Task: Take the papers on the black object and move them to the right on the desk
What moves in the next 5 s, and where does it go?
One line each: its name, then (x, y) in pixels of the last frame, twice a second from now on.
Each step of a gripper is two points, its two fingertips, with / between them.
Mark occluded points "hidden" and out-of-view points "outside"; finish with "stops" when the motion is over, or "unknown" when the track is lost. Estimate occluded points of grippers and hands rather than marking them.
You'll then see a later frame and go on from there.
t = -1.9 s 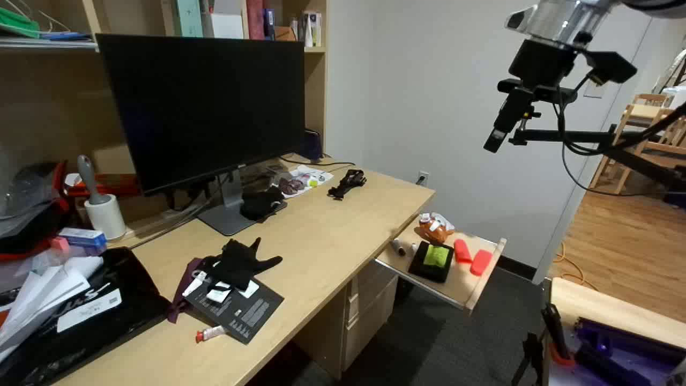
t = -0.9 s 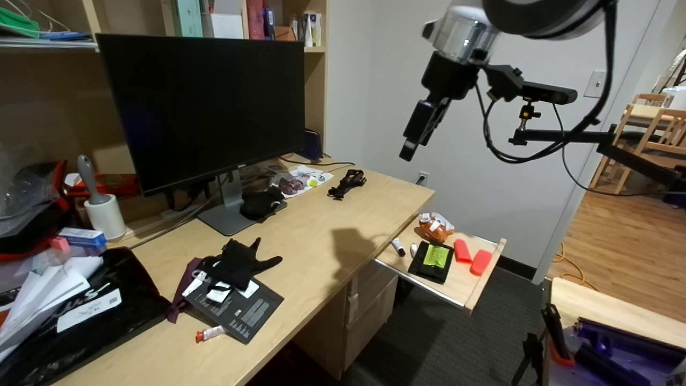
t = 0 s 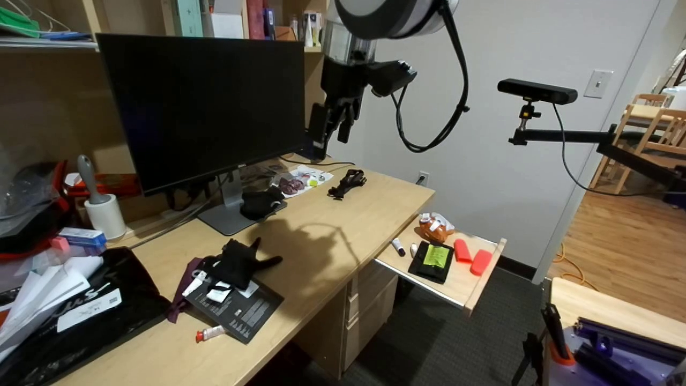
gripper: (342, 142)/(320, 157) (321, 147)/(302, 164) (210, 177)/(192, 208) (189, 180)/(174, 215) (174, 183)/(180, 224) (140, 192)/(145, 238) (70, 194)/(93, 243) (18, 256)/(52, 304) (43, 288)/(76, 329) (42, 279)/(76, 317) (42, 276)/(73, 308)

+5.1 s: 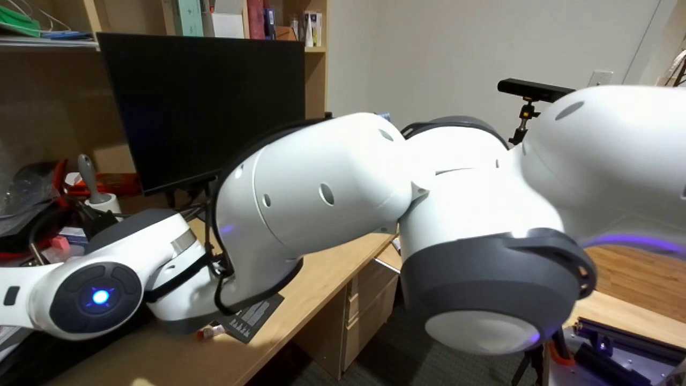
gripper: (43, 277)/(72, 307) (55, 289)/(66, 300) (57, 297)/(60, 302) (45, 270)/(61, 295) (47, 252)/(71, 294) (50, 260)/(73, 302) (50, 258)/(71, 300) (53, 262)/(69, 295) (57, 277)/(62, 290) (57, 288)/(57, 289) (67, 289)/(67, 289)

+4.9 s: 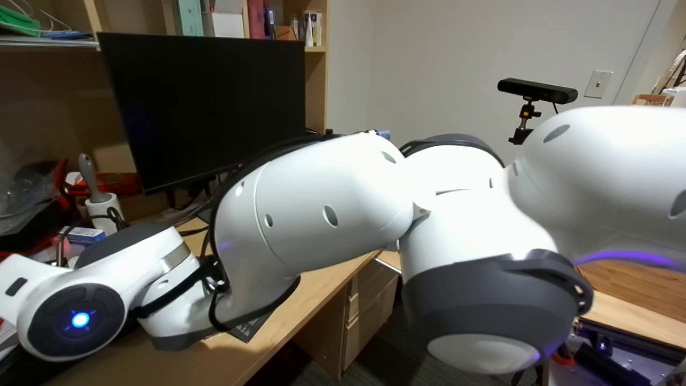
white papers: (32, 305) (39, 303) (49, 303) (77, 313) (105, 324) (120, 329) (119, 330) (116, 332) stops
orange plastic bag: hidden hidden (6, 328) (31, 333) (56, 337) (70, 340) stops
gripper: (61, 293)/(61, 293) (87, 256)/(87, 256) (69, 263)/(69, 263) (99, 249)/(99, 250) (122, 228)/(122, 228) (129, 260)/(131, 280) (131, 287)/(138, 328) (128, 310)/(158, 347) (132, 307)/(176, 329) (151, 300)/(195, 316) (164, 294)/(200, 315)

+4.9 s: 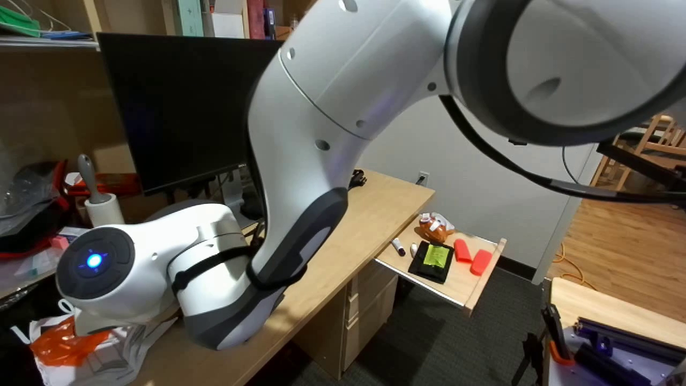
white papers: (114, 336) (107, 339) (99, 341) (98, 341) (97, 340) (88, 333) (71, 306) (74, 268) (77, 230) (155, 229) hidden
orange plastic bag: (69, 341) (70, 338) (61, 339) (60, 339) (59, 340) (57, 333) (55, 312) (59, 290) (63, 267) stops
gripper: (164, 295)/(202, 315) (130, 286)/(163, 316) (99, 278)/(128, 315) (115, 282)/(142, 319) (140, 299)/(161, 326) (141, 310)/(151, 321) (123, 283)/(124, 285) (103, 240)/(103, 243) (136, 210)/(136, 213) (205, 219)/(205, 221) (255, 203)/(255, 205)

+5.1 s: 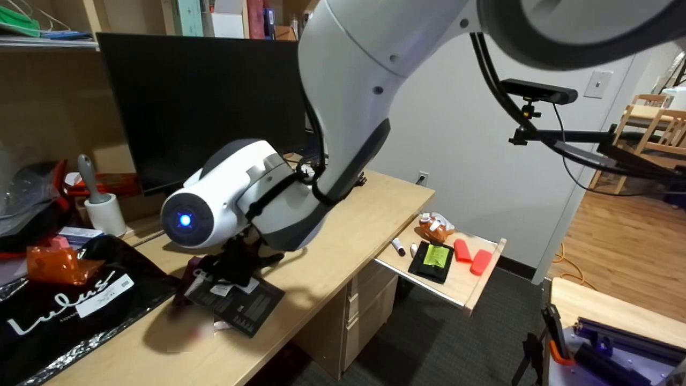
white papers: hidden hidden (313, 222) (374, 220) (370, 222) (363, 223) (352, 224) stops
gripper: (254, 203)/(254, 205) (249, 207)/(249, 209) (295, 198)/(295, 200) (365, 217)/(364, 219) (376, 209)/(375, 210) (364, 210)/(363, 211) (360, 225)/(360, 227) (361, 222)/(357, 229) (350, 214)/(339, 234) (340, 211)/(324, 237) (317, 217)/(300, 249)

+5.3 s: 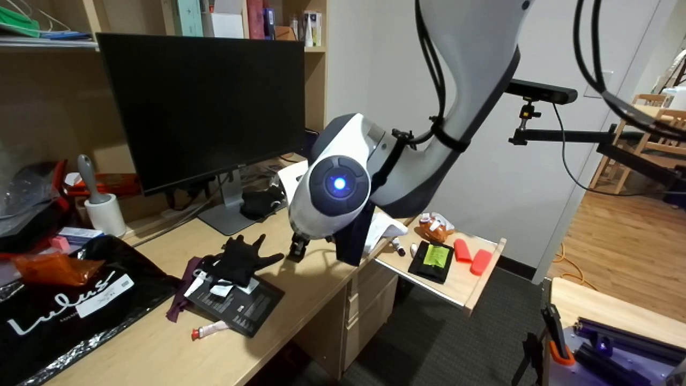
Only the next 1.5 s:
gripper: (308, 210)/(295, 246) (331, 200)/(322, 235) (348, 212)/(337, 244) (325, 188)/(300, 215)

